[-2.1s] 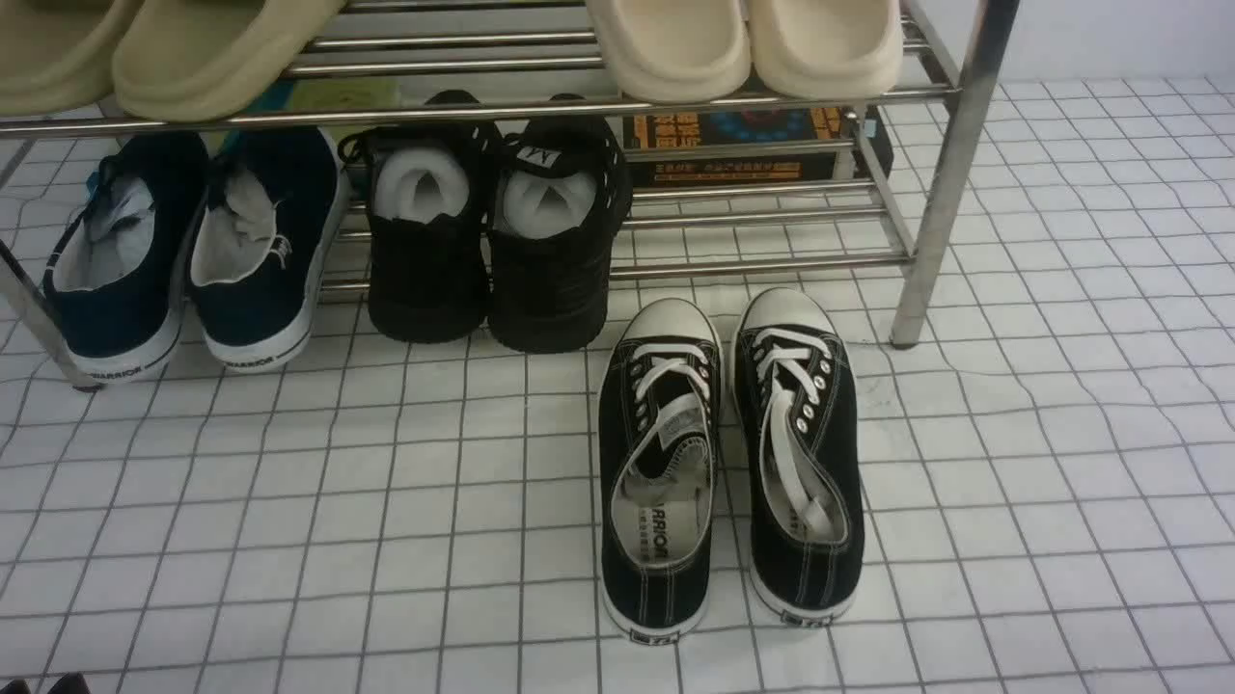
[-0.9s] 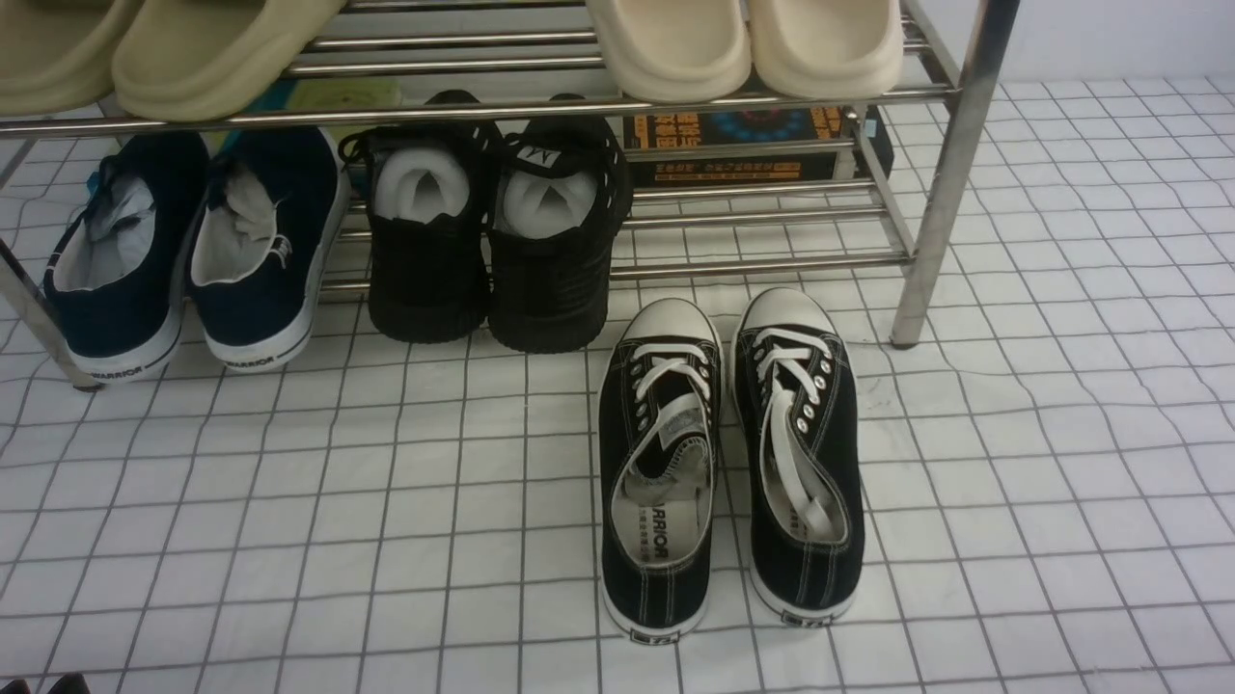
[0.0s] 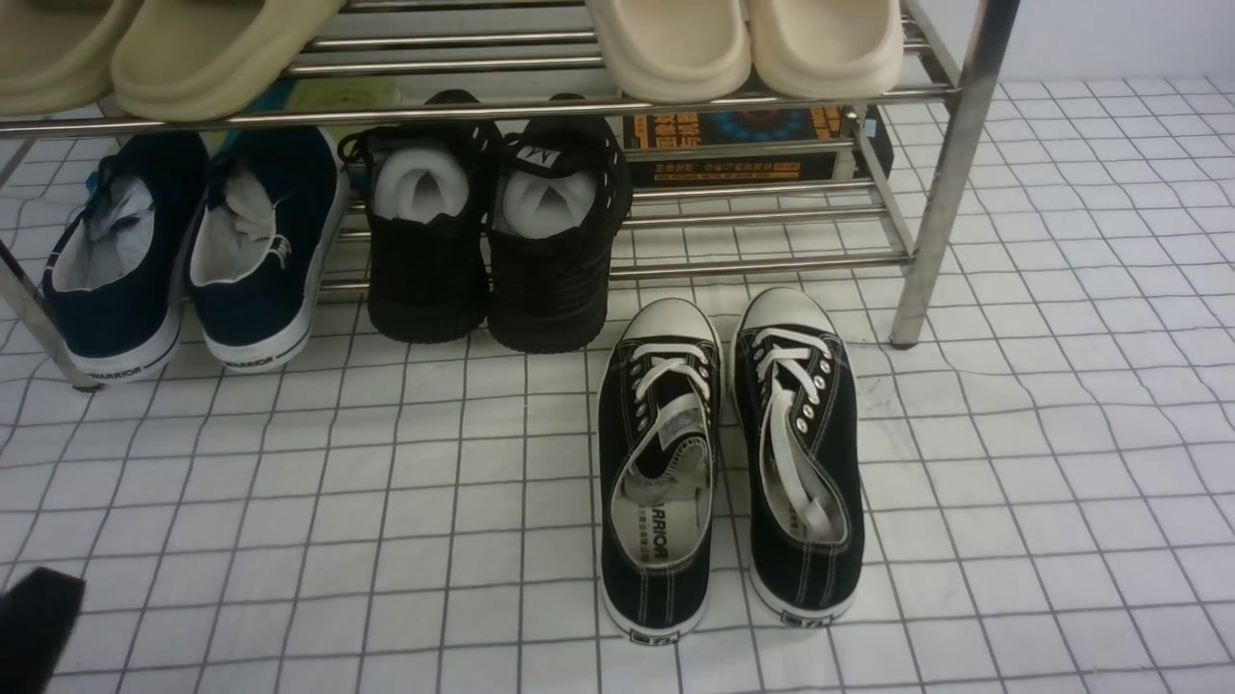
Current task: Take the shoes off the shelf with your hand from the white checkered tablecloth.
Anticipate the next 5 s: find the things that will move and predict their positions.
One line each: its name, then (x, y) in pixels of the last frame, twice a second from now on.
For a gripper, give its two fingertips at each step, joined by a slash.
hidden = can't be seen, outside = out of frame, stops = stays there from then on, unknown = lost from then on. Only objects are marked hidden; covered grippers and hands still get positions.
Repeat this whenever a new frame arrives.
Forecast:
navy slip-on shoe: (131, 243) (131, 243) (131, 243) (131, 243) (131, 243) (131, 243) (131, 244) (126, 263) (96, 327) (44, 415) (50, 473)
robot's left gripper: (52, 610)/(54, 595) outside outside outside outside (19, 318)/(69, 265) (60, 321)/(103, 271) (108, 324)/(111, 320) outside/(1, 390) outside outside

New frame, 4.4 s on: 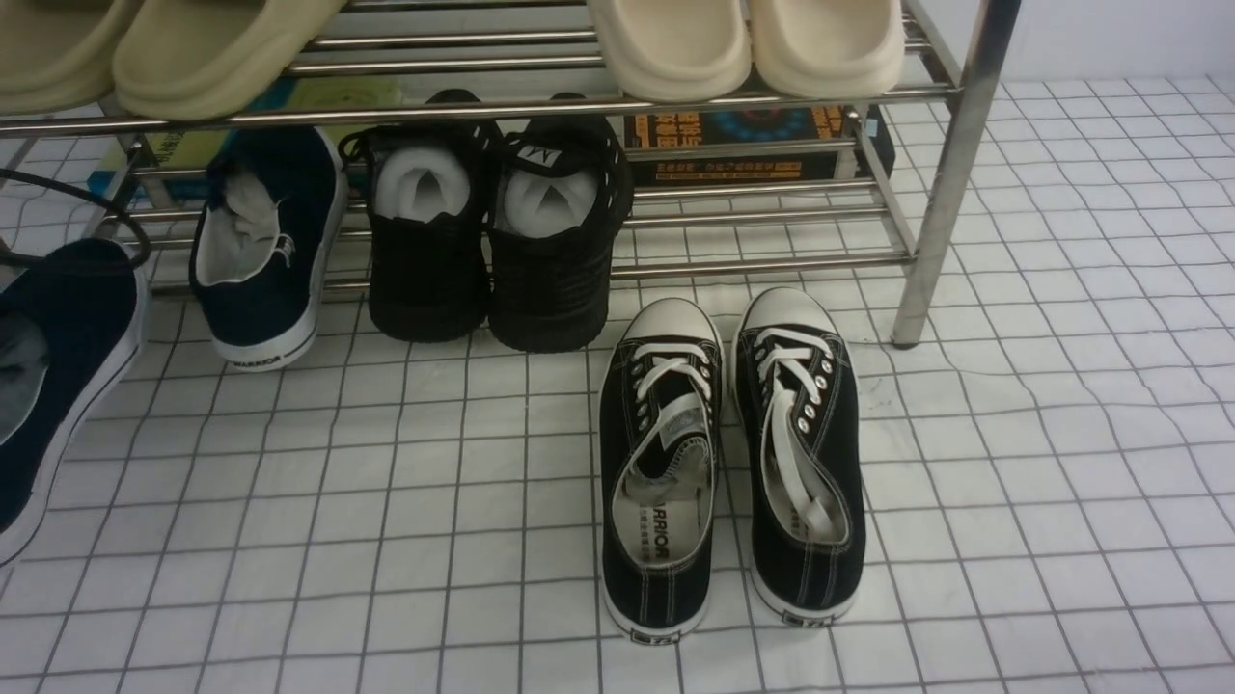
navy slip-on shoe: (42, 399) (49, 458) (55, 516) (56, 530) stops
navy slip-on shoe: (266, 235) (266, 235) (266, 235) (266, 235) (266, 235) (266, 235) (266, 235) (266, 235) (262, 245) (195, 292) (163, 356)
robot's left gripper: outside outside outside outside outside (155, 462)/(158, 461) (166, 335)/(214, 302) (192, 307)/(249, 272) (223, 325)/(229, 321) (134, 331)/(140, 329) outside

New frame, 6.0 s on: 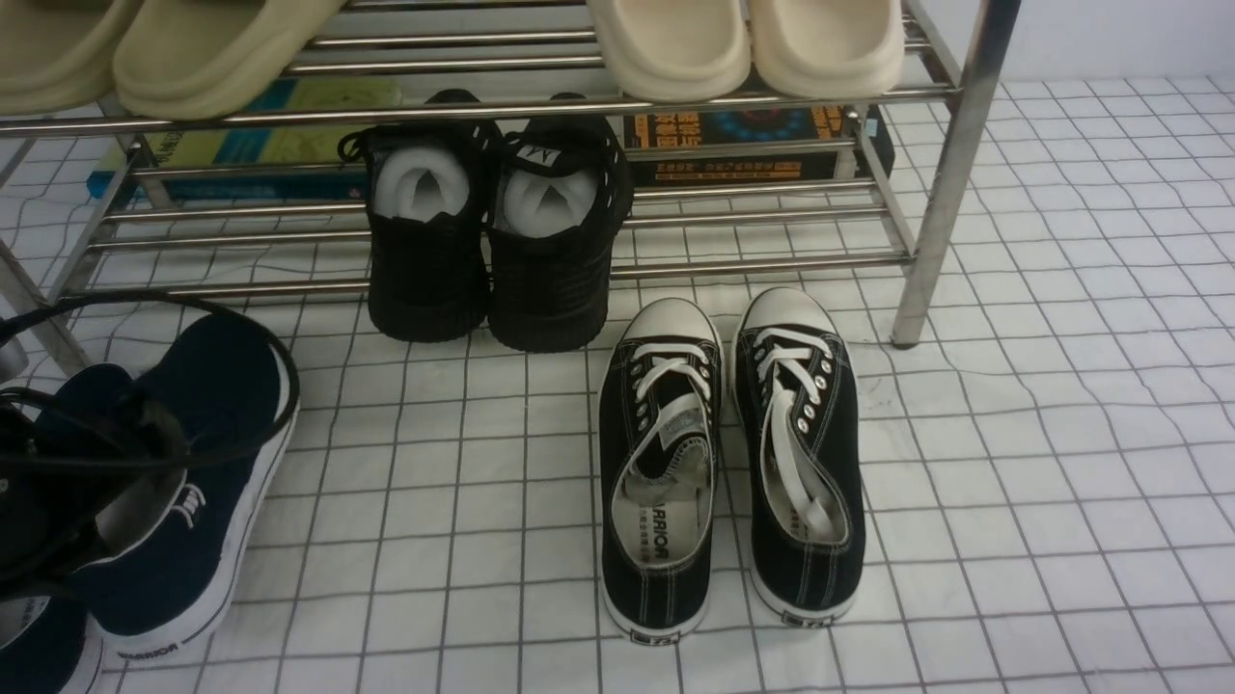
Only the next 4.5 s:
navy slip-on shoe: (187, 484) (195, 511) (203, 538) stops
robot's left gripper: (95, 577)/(102, 574) (80, 589)/(111, 573) outside/(15, 558) outside outside outside (23, 658)/(27, 658) outside stops

